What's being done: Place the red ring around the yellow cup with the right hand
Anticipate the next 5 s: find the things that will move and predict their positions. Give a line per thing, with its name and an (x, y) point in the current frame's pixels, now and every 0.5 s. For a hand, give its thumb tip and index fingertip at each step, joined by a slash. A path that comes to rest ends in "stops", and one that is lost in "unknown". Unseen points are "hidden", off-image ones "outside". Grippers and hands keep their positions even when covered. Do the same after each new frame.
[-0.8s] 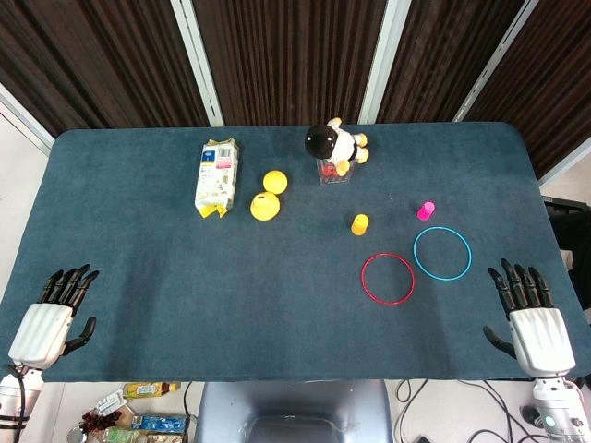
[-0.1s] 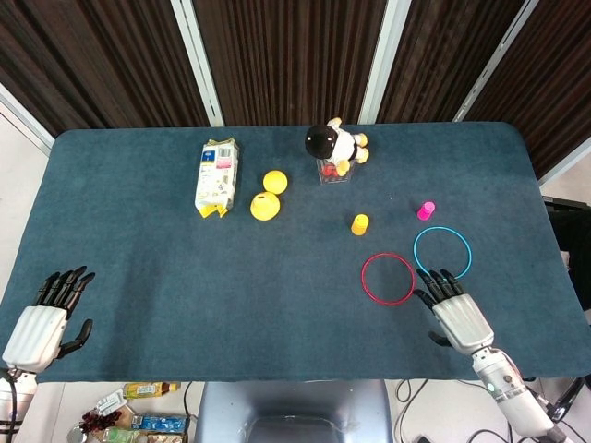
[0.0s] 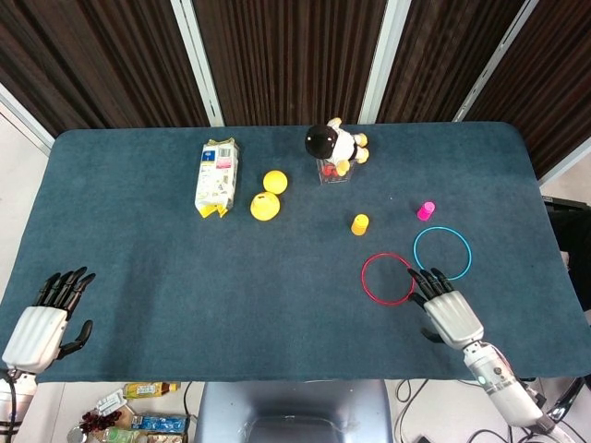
red ring: (388, 279) (388, 279) (388, 279) (388, 279) (386, 277) (381, 258) (373, 227) (368, 218) (367, 228) stops
left robot hand: (90, 321)/(94, 274) (81, 321)/(85, 275) (77, 319)/(83, 275) (76, 319)/(83, 275) (75, 319)/(82, 275) (75, 319)/(82, 275) (76, 319)/(83, 275) (77, 317)/(84, 274) (78, 317)/(85, 273) (85, 317)/(93, 274) (89, 316)/(98, 273)
right robot hand: (422, 330)/(410, 295) (393, 289)/(386, 261) (393, 286)/(386, 258) (394, 286)/(387, 259) (394, 283)/(387, 256) (392, 266)/(385, 237) (383, 235)/(379, 207) (381, 226)/(374, 197) (402, 250)/(390, 220) (459, 277)/(452, 258) (462, 264)/(461, 238)

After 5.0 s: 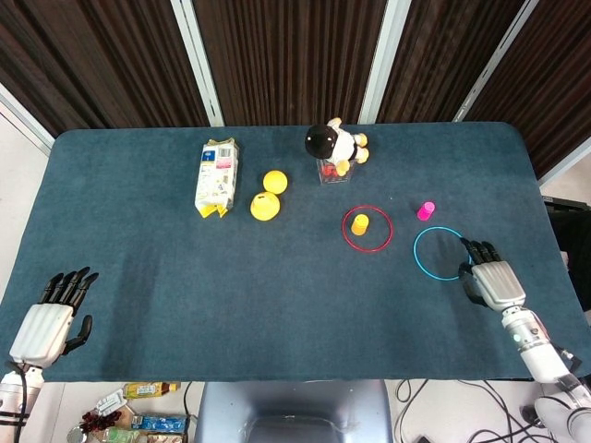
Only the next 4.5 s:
blue ring: (442, 253) (442, 253) (442, 253) (442, 254) (442, 255) (442, 255) (446, 254) (447, 246) (441, 226) (435, 209)
right robot hand: (462, 264)/(461, 238) (455, 262)/(456, 234) (454, 263)/(453, 235) (452, 263)/(451, 236) (452, 262)/(451, 237) (452, 263)/(451, 237) (452, 263)/(451, 237) (450, 257)/(449, 231) (444, 236)/(443, 210) (438, 220)/(438, 195)

